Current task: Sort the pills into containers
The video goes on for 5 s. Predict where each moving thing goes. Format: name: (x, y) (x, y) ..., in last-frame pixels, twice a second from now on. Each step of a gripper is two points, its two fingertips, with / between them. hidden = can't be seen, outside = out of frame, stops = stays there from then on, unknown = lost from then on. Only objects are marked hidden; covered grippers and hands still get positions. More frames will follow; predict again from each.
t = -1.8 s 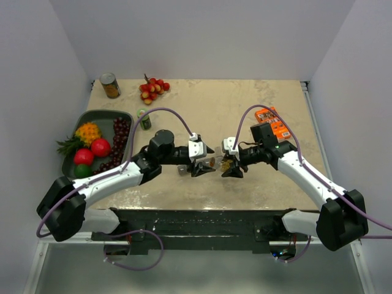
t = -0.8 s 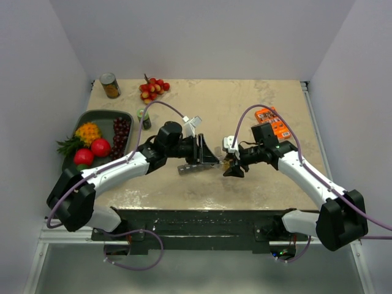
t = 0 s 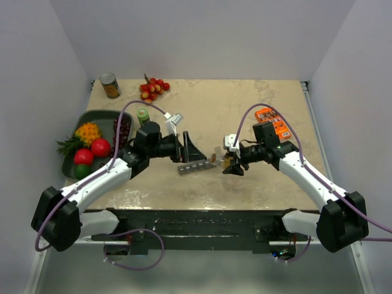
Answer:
clear pill bottle with yellow pills: (223, 162) (223, 162) (224, 162) (224, 162) (224, 162) (224, 161) (225, 156) (228, 150) (232, 145) (249, 99) (241, 102)
small bottle cap with orange centre: (213, 159) (213, 159) (213, 159) (213, 159) (213, 158) (205, 154) hidden hidden (157, 170) stops
robot's left gripper: (196, 157)/(206, 158) (199, 151)/(204, 174) (215, 150)/(217, 166) (216, 155)/(217, 166) (215, 157)/(217, 166) (205, 154)/(210, 154) (163, 159)/(172, 159) (149, 166)/(158, 166) (147, 163)/(162, 164) (146, 142)/(165, 146) (149, 144)/(167, 150)
robot's right gripper: (223, 171)/(223, 159) (222, 172)/(222, 160) (223, 172)/(222, 160) (223, 173)/(222, 160) (223, 173)/(222, 161) (223, 171)/(223, 159) (225, 166)/(225, 154) (227, 159)/(230, 148) (230, 156)/(234, 146) (245, 104)/(253, 95) (251, 96)/(259, 85)

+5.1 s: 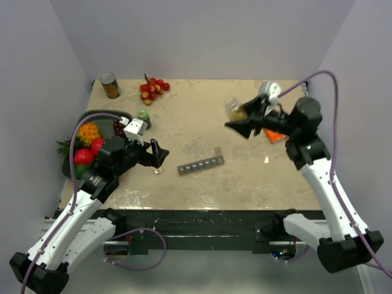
clear pill bottle with yellow pills: (236, 110) (238, 128) (235, 140) (232, 151) (229, 154) (228, 154) (228, 154) (228, 155) (228, 155) (227, 154) (224, 149)
robot's left gripper: (150, 144)/(168, 151) (157, 149)/(172, 159) (159, 151)/(173, 164) (158, 150)/(173, 163) (158, 150)/(172, 162) (158, 149)/(172, 162) (157, 149)/(172, 162) (157, 149)/(172, 161) (157, 149)/(172, 161) (156, 148)/(172, 161) (152, 156)/(169, 161)
robot's right gripper: (228, 120)/(234, 107) (231, 134)/(236, 123) (232, 160)/(233, 150) (236, 166)/(237, 156) (233, 167)/(235, 157) (235, 167)/(237, 158) (235, 167)/(238, 157) (236, 169)/(238, 159) (236, 169)/(238, 159) (233, 169)/(236, 159) (223, 159)/(226, 148)

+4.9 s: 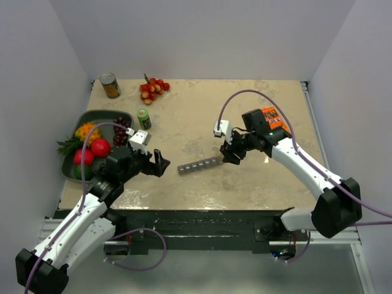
clear pill bottle with yellow pills: (224, 151) (230, 134) (233, 159) (234, 159) (234, 159) (234, 159) (234, 159) (235, 160) (233, 160) stops
small bottle cap with orange centre: hidden hidden hidden hidden hidden hidden (160, 170) hidden hidden (195, 165) (200, 163)
robot's left gripper: (152, 155)/(169, 161) (146, 157)/(165, 158) (141, 166)/(160, 164) (142, 168)/(161, 166) (146, 174)/(162, 172) (153, 170)/(167, 171) (155, 168)/(166, 168) (160, 163)/(168, 165) (185, 164)/(191, 166) (194, 162)/(198, 164) (200, 159)/(203, 161)
robot's right gripper: (224, 160)/(226, 149) (223, 144)/(229, 130) (226, 167)/(232, 156) (226, 166)/(231, 154) (226, 165)/(232, 153) (226, 165)/(232, 153) (227, 165)/(232, 153) (227, 166)/(232, 154) (228, 167)/(231, 154) (231, 169)/(232, 157) (231, 170)/(233, 158)

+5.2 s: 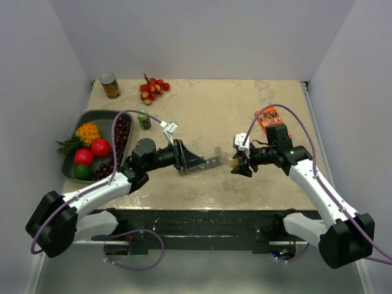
clear pill bottle with yellow pills: (231, 161) (229, 164) (228, 167) (230, 169) (231, 174) (228, 175) (225, 171) stops
small bottle cap with orange centre: (202, 163) (212, 164) (218, 164) (221, 164) (221, 168) (219, 170) (217, 165) stops
robot's left gripper: (202, 160)/(206, 161) (214, 162)/(217, 162) (218, 161)/(222, 162) (220, 161)/(225, 162) (222, 167)/(226, 170) (222, 166)/(223, 174) (220, 152)/(222, 168) (209, 146)/(213, 166) (208, 154)/(214, 164) (208, 156)/(217, 160) (213, 160)/(219, 162)
robot's right gripper: (231, 171)/(232, 158) (229, 173)/(230, 161) (228, 177)/(229, 165) (229, 177)/(231, 165) (230, 185)/(231, 174) (228, 188)/(227, 178) (224, 184)/(222, 172) (224, 184)/(222, 172) (224, 182)/(223, 171) stops

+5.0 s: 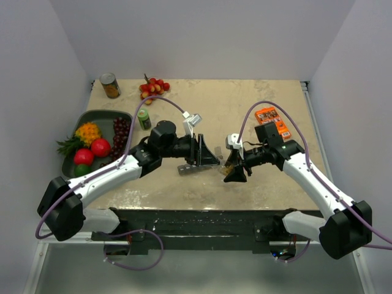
robot's left gripper: (213, 160)/(219, 162) (215, 161)/(219, 162) (214, 157)/(218, 159) (216, 161)/(217, 168) (214, 161)/(216, 170) (205, 161)/(210, 171) (194, 152)/(201, 167) (209, 150)/(220, 154) (214, 154)/(223, 157) (218, 159)/(221, 165) (213, 152)/(215, 175)

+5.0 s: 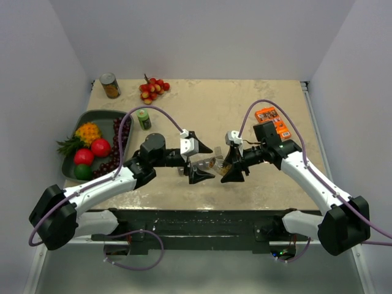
robot's left gripper: (212, 152)/(215, 175) (191, 142)/(200, 155) (197, 158)/(207, 158) (204, 160)/(214, 155) (211, 160)/(220, 153) (217, 162)/(222, 159) (218, 163)/(219, 171) (206, 151)/(211, 174) (208, 156)/(214, 163) (213, 164)/(218, 166) (210, 165)/(211, 176)
robot's right gripper: (221, 179)/(220, 169) (223, 177)/(222, 165) (225, 175)/(225, 163) (226, 174)/(226, 162) (226, 174)/(226, 162) (226, 175)/(226, 163) (222, 183)/(221, 172) (220, 181)/(218, 170) (220, 179)/(219, 168) (220, 178)/(219, 168) (218, 182)/(216, 171)

